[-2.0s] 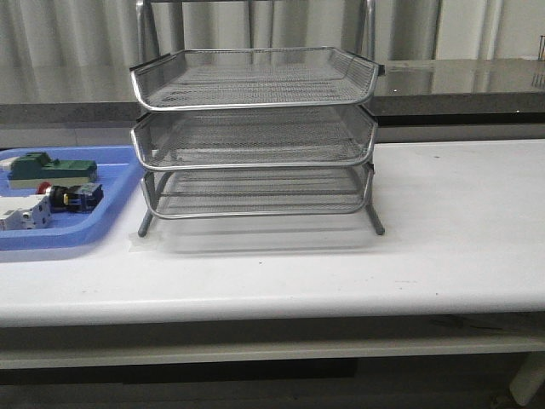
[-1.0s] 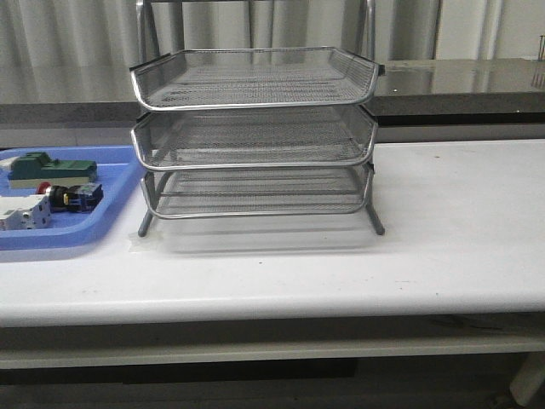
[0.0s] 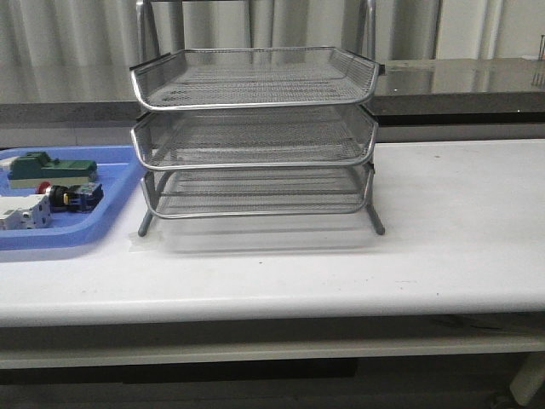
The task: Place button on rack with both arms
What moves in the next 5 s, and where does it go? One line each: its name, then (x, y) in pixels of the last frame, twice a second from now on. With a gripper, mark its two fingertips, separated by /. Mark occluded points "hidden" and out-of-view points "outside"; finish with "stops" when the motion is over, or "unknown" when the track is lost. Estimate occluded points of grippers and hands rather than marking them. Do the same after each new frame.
silver wire mesh tray: (255, 139) (255, 139) (255, 139) (255, 139) (255, 139) (255, 139) (255, 139) (254, 141) (252, 145) (250, 163) (249, 168)
robot's right gripper: outside outside outside (519, 46)/outside (410, 110)/(447, 153) (356, 126)/(382, 165) (336, 139)/(356, 169) (340, 154)/(344, 161) (342, 176)/(347, 183) (361, 210)/(366, 219) (361, 212)/(378, 239)

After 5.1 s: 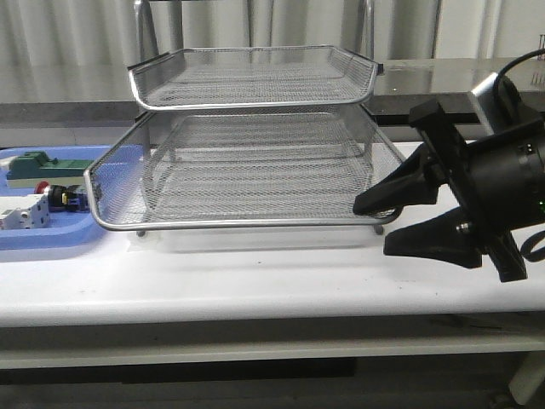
robot's right gripper: (359, 212)/(383, 248) (373, 184)/(402, 227) (476, 160)/(524, 194) outside outside outside outside stops

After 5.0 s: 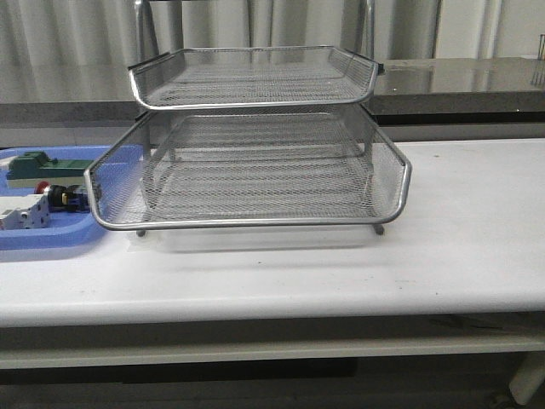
red-capped push button: (70, 197) (70, 197) (70, 197) (70, 197) (70, 197) (70, 197) (70, 197) (69, 197) (67, 162) (54, 81) (36, 33)
robot's left gripper: outside outside outside/(21, 38) (35, 88)/(63, 109) (57, 153)/(74, 174) (66, 175)/(81, 196) (74, 191)/(88, 212) (80, 200)/(89, 212) (84, 165)/(91, 175) (70, 81)/(82, 89) outside/(60, 2)

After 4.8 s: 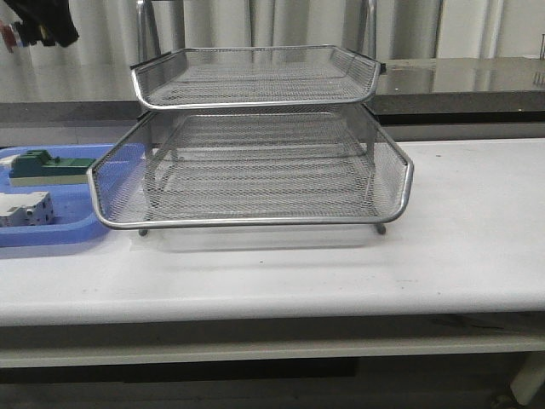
red-capped push button: (36, 33) hidden hidden (218, 130) (234, 153) (238, 162) (239, 165) stops
robot's left gripper: (48, 25)/(63, 33) outside (170, 9)/(184, 17) (250, 117)/(264, 126) (268, 156)/(282, 168) (269, 162)/(283, 173) (264, 161)/(290, 182) (276, 132)/(306, 148) (235, 35)/(270, 48) outside outside

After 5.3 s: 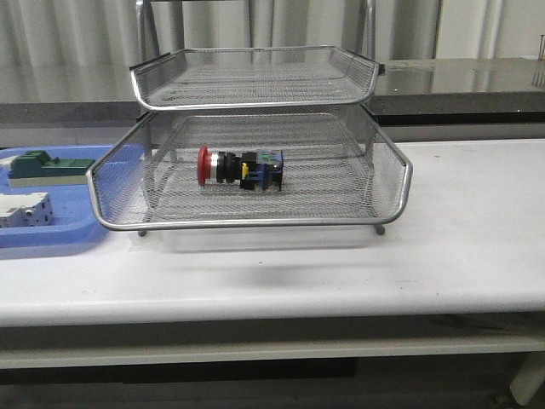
red-capped push button: (240, 168) (240, 168) (240, 168) (240, 168) (240, 168) (240, 168) (240, 168) (240, 168) (241, 163) (243, 150) (247, 133)
silver wire mesh tray: (249, 169) (249, 169) (249, 169) (249, 169) (249, 169) (249, 169) (249, 169) (249, 169) (250, 165) (253, 153) (255, 139)
robot's right gripper: outside outside outside outside outside outside (457, 220)/(457, 220) (317, 272)/(317, 272) (281, 278)/(281, 278) (283, 237)/(283, 237) (297, 197)/(297, 197)

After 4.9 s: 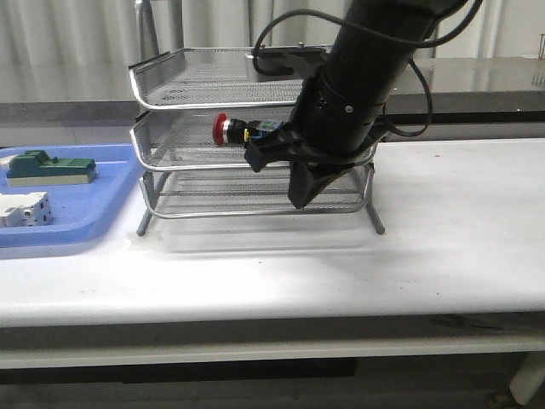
robot's right gripper: (297, 199)/(297, 199) (305, 206)/(305, 206) (381, 149)/(381, 149) outside outside outside outside outside outside outside outside

